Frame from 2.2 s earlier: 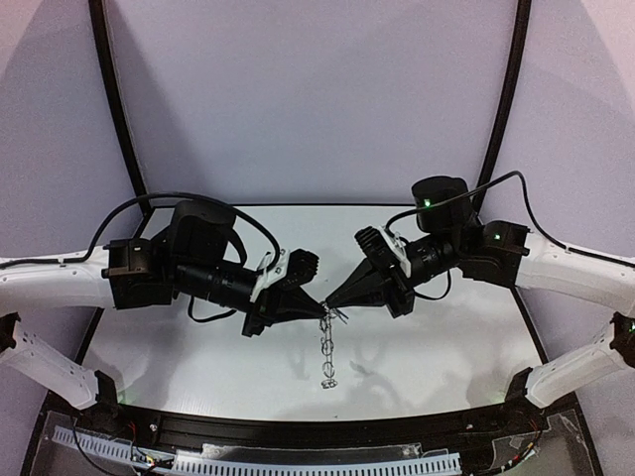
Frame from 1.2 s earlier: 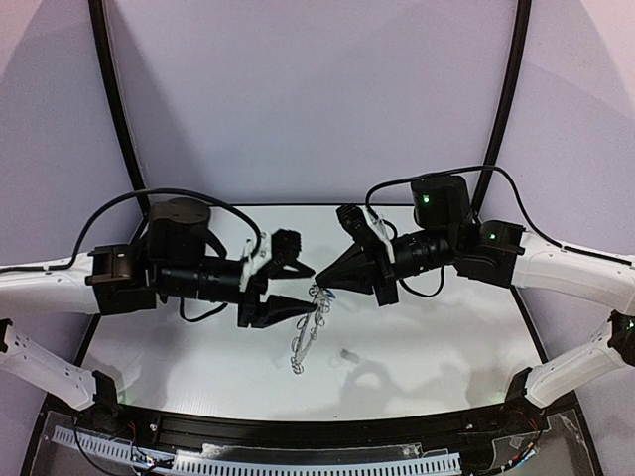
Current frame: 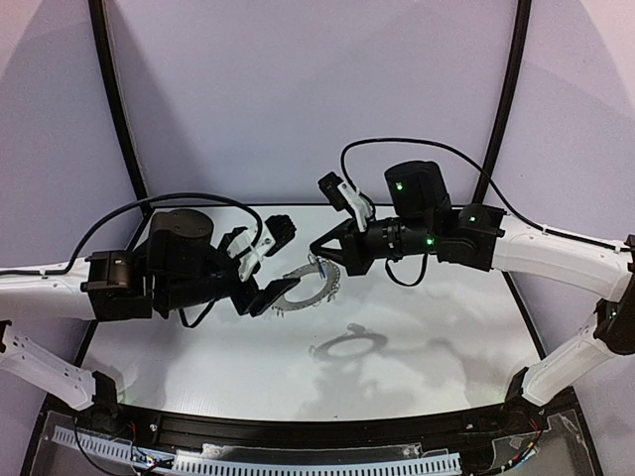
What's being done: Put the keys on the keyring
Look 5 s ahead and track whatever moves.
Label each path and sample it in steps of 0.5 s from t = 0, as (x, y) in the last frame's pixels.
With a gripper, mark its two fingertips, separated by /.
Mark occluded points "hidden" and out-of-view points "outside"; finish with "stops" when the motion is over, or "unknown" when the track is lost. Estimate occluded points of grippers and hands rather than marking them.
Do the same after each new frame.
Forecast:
metal ring plate with keyrings: (306, 286) (309, 284) (308, 283) (311, 286) (311, 288) (310, 288) (317, 287) stops
key with black tag: (332, 295) (338, 294) (333, 296) (338, 300) (341, 300) (337, 300) (348, 306) (353, 316) (351, 311) (346, 307) (347, 305)
left gripper: (270, 243)/(301, 280) (283, 244)/(310, 273) (299, 249)/(319, 273) (311, 256)/(320, 270) (313, 260)/(318, 269) (313, 261)/(316, 268) (311, 262)/(314, 268) (311, 260)/(314, 266) (312, 260)/(316, 266) (310, 264)/(314, 270) (307, 267)/(311, 274)

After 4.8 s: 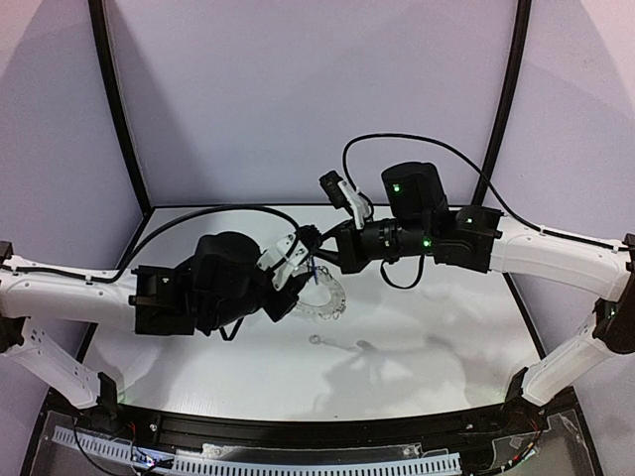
metal ring plate with keyrings: (316, 291) (326, 288) (328, 293) (316, 290) (308, 291) (302, 292) (296, 294) (290, 286) (280, 286) (276, 289) (285, 294)
key with blue tag: (315, 272) (312, 275) (313, 275) (315, 271) (314, 270) (312, 270) (310, 270) (306, 272) (297, 275) (298, 284) (305, 288)
key with black tag: (337, 311) (361, 297) (356, 324) (349, 314) (338, 306) (327, 297) (316, 289) (311, 296) (297, 297) (291, 290) (303, 293)
left gripper: (309, 266)/(313, 273) (305, 270)/(308, 277) (305, 268)/(309, 275) (303, 262)/(309, 270) (304, 262)/(309, 269) (305, 263)/(309, 270) (307, 265)/(309, 271) (302, 268)/(304, 272) (295, 272)/(297, 276) (295, 276)/(297, 280) (296, 274)/(301, 280)
right gripper: (310, 247)/(312, 252) (308, 250)/(310, 255) (308, 250)/(310, 255) (305, 248)/(307, 253) (305, 248)/(307, 253) (305, 248)/(307, 253) (305, 248)/(307, 253) (303, 249)/(305, 254) (297, 253)/(299, 257) (290, 261)/(292, 265) (294, 262)/(296, 266)

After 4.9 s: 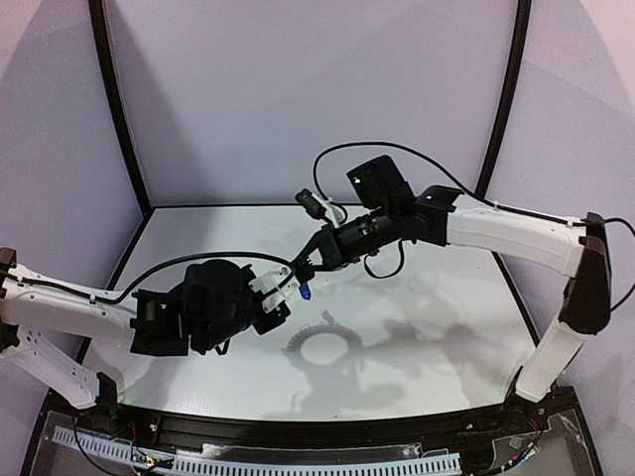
metal ring plate with keyrings: (280, 292) (307, 301) (306, 302) (305, 302) (304, 302) (302, 299) (293, 296) (284, 292) (283, 290) (271, 297) (275, 299)
key with blue tag: (304, 290) (312, 280) (311, 278) (311, 277) (310, 276) (308, 278) (308, 275) (308, 272) (301, 279) (292, 292) (294, 295)
key with black tag: (292, 289) (346, 312) (336, 306) (326, 300) (319, 295) (332, 297) (321, 297) (311, 297) (309, 300) (293, 308) (301, 310)
left gripper: (298, 278)/(300, 282) (291, 261)/(306, 275) (294, 263)/(306, 276) (296, 266)/(306, 277) (299, 268)/(306, 278) (303, 271)/(306, 277) (302, 268)/(305, 273) (302, 265)/(304, 270) (294, 265)/(298, 271) (277, 277)/(287, 287) (267, 275)/(286, 289)
right gripper: (293, 263)/(295, 267) (302, 257)/(304, 261) (301, 256)/(303, 260) (301, 255)/(303, 259) (300, 255)/(303, 259) (300, 256)/(302, 260) (299, 254)/(301, 258) (299, 253)/(301, 257) (297, 257)/(299, 261) (284, 271)/(286, 275) (281, 273)/(283, 277)

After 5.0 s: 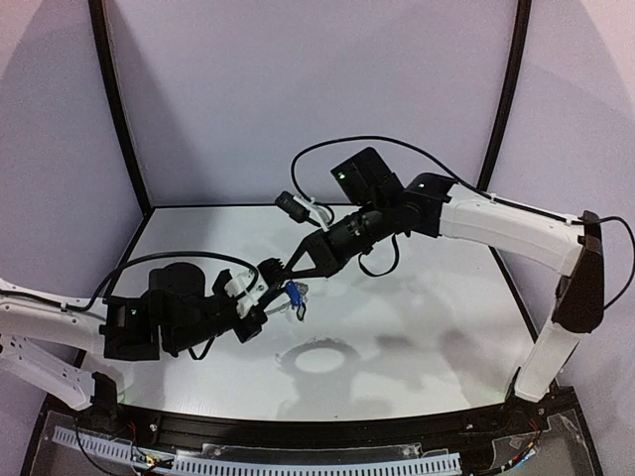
metal ring plate with keyrings: (275, 299) (296, 303) (296, 300) (292, 297) (297, 298) (286, 302) (286, 297) (281, 295) (290, 288) (284, 285) (299, 281)
key with blue tag: (294, 295) (308, 275) (306, 274) (303, 274) (305, 273) (298, 272) (303, 269) (297, 279) (299, 275) (302, 275) (313, 264)
key with black tag: (301, 310) (320, 313) (320, 305) (321, 300) (332, 301) (308, 299) (313, 299) (319, 300) (330, 281) (310, 296) (330, 290)
left gripper: (267, 275)/(286, 289) (277, 273)/(301, 291) (284, 265)/(303, 282) (283, 259)/(300, 275) (281, 255)/(304, 274) (279, 250)/(306, 271) (276, 250)/(303, 270) (277, 252)/(295, 271) (288, 263)/(294, 271) (265, 267)/(288, 288) (270, 266)/(293, 289)
right gripper: (281, 273)/(283, 277) (288, 259)/(290, 263) (290, 255)/(292, 259) (290, 254)/(292, 258) (290, 255)/(292, 259) (288, 258)/(290, 262) (289, 257)/(291, 261) (290, 255)/(292, 260) (291, 254)/(293, 258) (288, 253)/(290, 257) (298, 245)/(300, 250)

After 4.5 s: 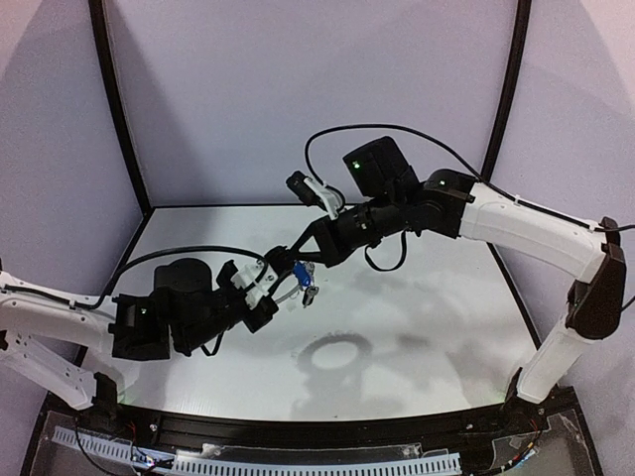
metal ring plate with keyrings: (284, 285) (299, 281) (314, 277) (323, 272) (308, 263) (293, 254) (289, 230) (291, 208) (304, 216) (318, 223) (329, 237)
key with blue tag: (302, 275) (313, 264) (324, 253) (332, 245) (327, 251) (322, 258) (323, 245) (326, 234) (334, 252) (343, 271) (349, 284)
key with black tag: (310, 296) (330, 290) (351, 284) (364, 277) (341, 264) (318, 251) (317, 232) (319, 214) (317, 205) (315, 197) (320, 204)
left gripper: (265, 267)/(288, 288) (270, 266)/(293, 289) (274, 266)/(299, 291) (278, 265)/(302, 290) (277, 262)/(291, 278) (276, 259)/(281, 266) (276, 236)/(279, 239) (278, 213)/(282, 216) (293, 222)/(298, 225) (308, 230)/(313, 234) (310, 228)/(315, 232)
right gripper: (288, 253)/(290, 257) (298, 245)/(300, 250) (308, 238)/(310, 243) (316, 232)/(318, 237) (317, 235)/(319, 239) (318, 237)/(320, 241) (343, 223)/(333, 240) (366, 208)/(345, 238) (357, 207)/(346, 227) (348, 207)/(346, 216) (348, 218)/(350, 223)

